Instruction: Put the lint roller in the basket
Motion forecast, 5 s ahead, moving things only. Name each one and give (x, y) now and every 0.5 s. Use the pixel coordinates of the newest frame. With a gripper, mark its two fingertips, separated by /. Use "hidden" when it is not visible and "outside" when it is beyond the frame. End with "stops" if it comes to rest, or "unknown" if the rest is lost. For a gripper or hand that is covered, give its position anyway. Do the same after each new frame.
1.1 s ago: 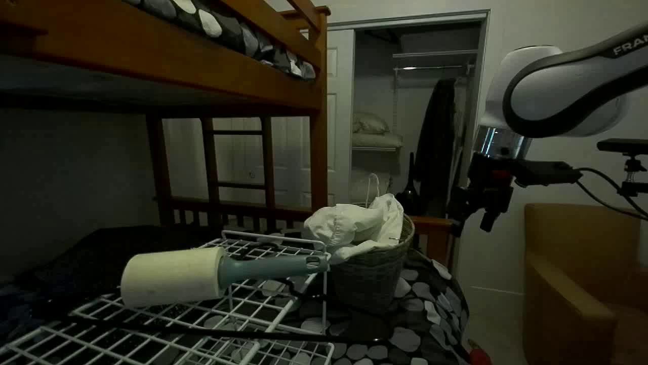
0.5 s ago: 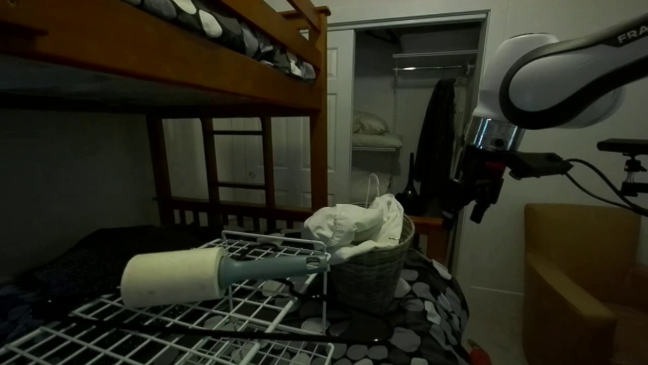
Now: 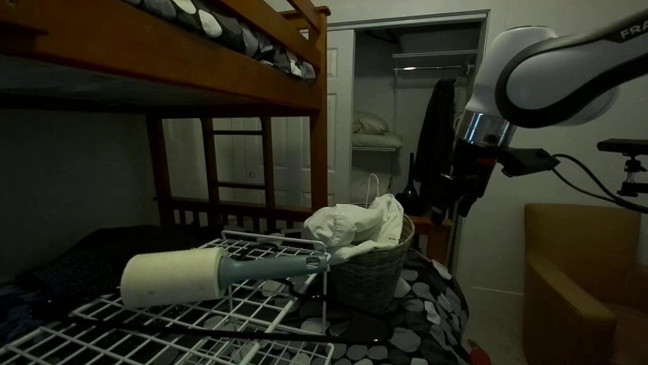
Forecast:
lint roller with blue handle: (215, 274) (215, 274) (215, 274) (215, 274) (215, 274) (215, 274) (215, 274) (215, 274) (207, 274) (203, 264) (237, 238)
gripper: (460, 215)/(437, 223) (396, 174)/(379, 186) (348, 186)/(334, 197) (320, 202)/(303, 215) (288, 215)/(269, 230) (284, 228)/(257, 246) (289, 236)/(264, 266) (265, 242)/(253, 275) (223, 275)/(217, 294) (222, 271)/(213, 289) (243, 241)/(233, 257)

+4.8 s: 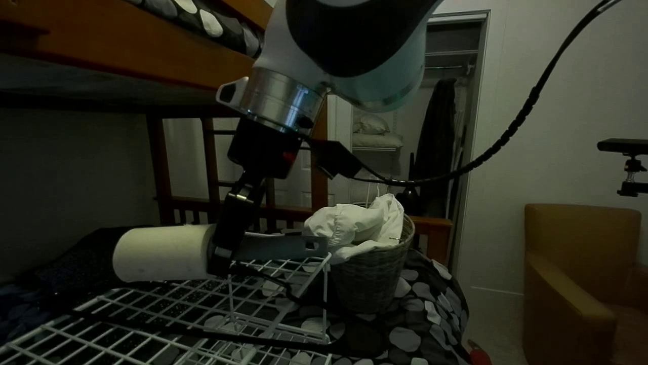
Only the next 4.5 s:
lint roller with blue handle: (208, 250) (281, 220) (354, 190) (385, 162) (382, 164) (376, 189) (362, 212) (367, 229) (369, 239) (362, 243)
gripper: (227, 255)/(218, 272) (297, 220)/(287, 232) (353, 199)/(346, 205) (385, 173)/(378, 170) (381, 177)/(377, 170) (377, 200)/(371, 193) (367, 218)/(360, 212) (359, 245)/(350, 240) (384, 236)/(368, 227) (399, 196)/(383, 188)

